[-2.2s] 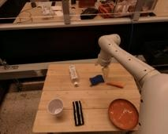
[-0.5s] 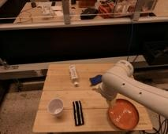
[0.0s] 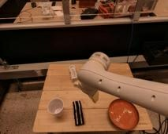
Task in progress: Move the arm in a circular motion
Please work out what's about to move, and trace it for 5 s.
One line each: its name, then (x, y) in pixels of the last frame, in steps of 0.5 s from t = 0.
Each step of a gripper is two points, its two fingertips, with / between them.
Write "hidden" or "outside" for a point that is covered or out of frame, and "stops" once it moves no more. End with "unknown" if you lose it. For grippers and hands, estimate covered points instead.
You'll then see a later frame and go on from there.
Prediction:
robot's right gripper: (94, 101)/(75, 87) (86, 84)/(70, 72) (89, 73)/(76, 62) (105, 77)/(94, 66) (120, 86)/(108, 74) (126, 101)/(112, 85) (113, 107)/(96, 92) (100, 106)/(82, 92) stops

